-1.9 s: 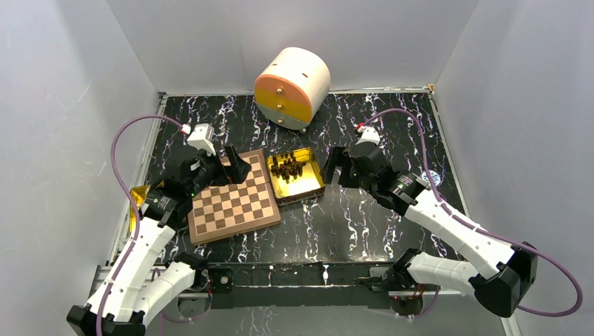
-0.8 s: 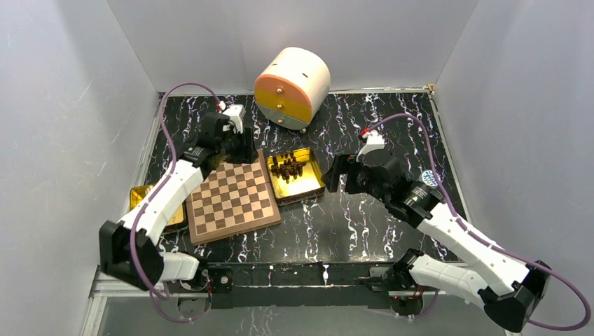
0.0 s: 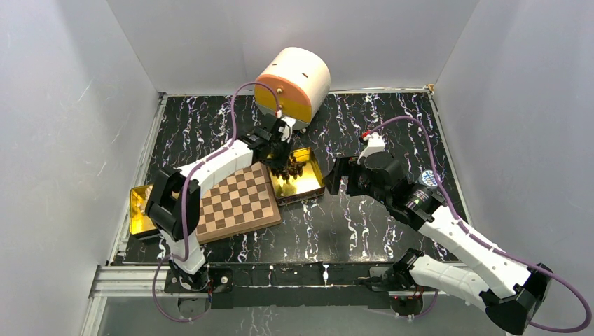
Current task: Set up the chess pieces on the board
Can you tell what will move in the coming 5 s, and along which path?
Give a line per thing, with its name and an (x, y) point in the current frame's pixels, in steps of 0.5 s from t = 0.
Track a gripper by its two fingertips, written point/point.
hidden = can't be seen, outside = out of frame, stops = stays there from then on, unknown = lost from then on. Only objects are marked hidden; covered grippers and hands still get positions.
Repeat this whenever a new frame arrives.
dark chess piece: (286, 169) (286, 169) (286, 169) (286, 169) (286, 169) (286, 169) (286, 169) (286, 169) (284, 166) (279, 160) (247, 152)
robot's left gripper: (277, 164)/(285, 167) (282, 167)/(288, 169) (285, 169)/(291, 171) (286, 169)/(290, 171) (286, 169)/(292, 172) (286, 169)/(292, 172) (286, 170)/(291, 172) (286, 171)/(289, 173) (286, 168)/(290, 169) (276, 157)/(280, 159) (243, 145)/(247, 145)

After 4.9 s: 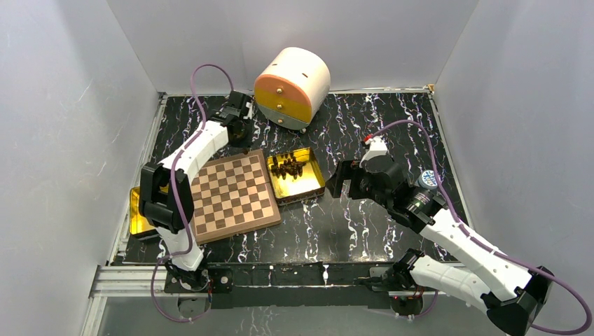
robot's left gripper: (244, 146)/(248, 147) (249, 149)/(253, 149) (250, 152)/(253, 152) (250, 153)/(254, 153) (248, 152)/(257, 153) (243, 143)/(259, 144) (230, 169)/(255, 169) (224, 172)/(245, 172) (242, 152)/(254, 151) (246, 152)/(254, 152) (249, 154)/(253, 154)
robot's right gripper: (327, 182)/(352, 180) (328, 183)/(353, 181) (328, 183)/(353, 182) (328, 184)/(353, 182) (328, 184)/(353, 182) (326, 185)/(351, 184) (318, 185)/(329, 185) (297, 170)/(305, 169) (301, 174)/(312, 172) (308, 176)/(321, 173) (309, 181)/(325, 177)

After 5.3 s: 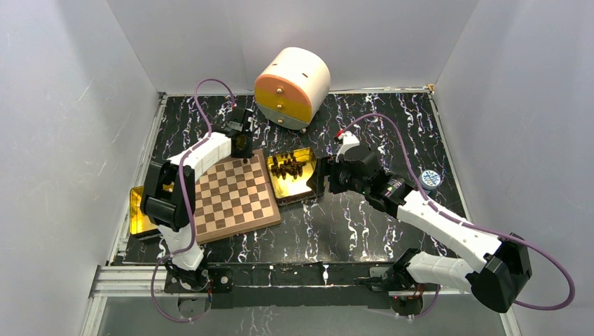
robot's left gripper: (242, 156)/(246, 156) (235, 156)/(239, 156) (234, 157)/(239, 157) (233, 157)/(239, 157) (233, 159)/(237, 159) (227, 160)/(242, 160) (222, 150)/(248, 148) (216, 177)/(242, 176) (213, 173)/(240, 173) stops
robot's right gripper: (308, 182)/(328, 178) (308, 182)/(330, 179) (309, 183)/(330, 179) (308, 183)/(330, 179) (308, 183)/(330, 179) (308, 183)/(330, 179) (308, 185)/(320, 183) (299, 173)/(306, 171) (292, 168)/(298, 166) (295, 166)/(297, 165) (290, 158)/(293, 157)

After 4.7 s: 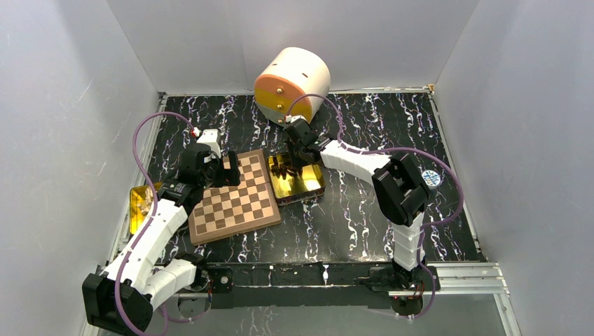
dark chess piece: (294, 167) (292, 164) (291, 162) (268, 155) (254, 159) (251, 166) stops
robot's left gripper: (212, 173)/(239, 172) (210, 172)/(237, 172) (209, 172)/(237, 171) (194, 170)/(224, 167) (191, 171)/(221, 167) (191, 171)/(221, 167) (196, 172)/(225, 168) (223, 163)/(238, 162) (235, 164)/(245, 163) (244, 166)/(253, 166) (247, 166)/(250, 166)
robot's right gripper: (294, 163)/(296, 162) (290, 155)/(292, 154) (290, 158)/(292, 157) (263, 148)/(265, 147) (253, 154)/(255, 153) (249, 163)/(252, 162) (248, 165)/(257, 161) (280, 165)/(291, 160) (296, 171)/(307, 166) stops

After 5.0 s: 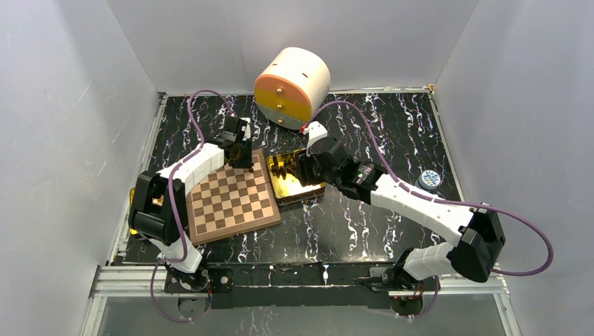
dark chess piece: hidden (237, 162) (237, 162) (237, 162) (237, 162) (237, 162) (237, 162) (237, 162) (237, 162) (229, 164) (221, 166)
dark chess piece: (251, 168) (228, 164) (213, 163) (212, 168) stops
robot's left gripper: (246, 166)/(250, 166) (226, 164)/(231, 163) (208, 161)/(212, 160) (207, 164)/(211, 163) (205, 164)/(211, 163) (205, 164)/(209, 163) (204, 160)/(212, 158) (219, 151)/(232, 149) (231, 159)/(239, 158) (223, 163)/(227, 162) (218, 164)/(222, 164)

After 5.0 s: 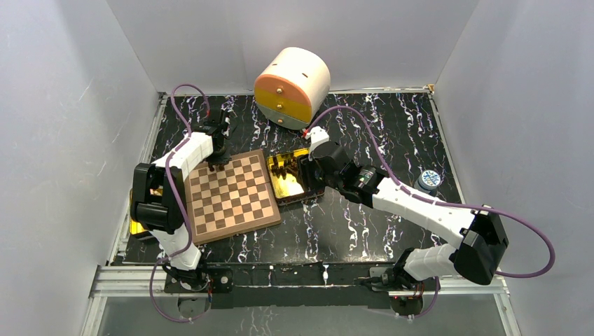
dark chess piece: (280, 169) (280, 169) (280, 169) (280, 169) (280, 169) (280, 169) (277, 159) (257, 160) (255, 164) stops
robot's left gripper: (218, 164)/(222, 164) (215, 163)/(222, 162) (210, 155)/(226, 154) (220, 167)/(244, 164) (214, 171)/(239, 168) (210, 170)/(236, 167) (207, 170)/(233, 167) (197, 168)/(225, 164) (196, 169)/(224, 164) (201, 167)/(228, 164) (222, 158)/(241, 156)
robot's right gripper: (297, 179)/(308, 174) (297, 179)/(308, 174) (297, 179)/(308, 174) (296, 181)/(305, 178) (280, 167)/(286, 164) (282, 168)/(285, 167) (275, 151)/(278, 150) (255, 153)/(257, 152) (252, 160)/(257, 158) (257, 159)/(265, 155) (284, 171)/(293, 167)

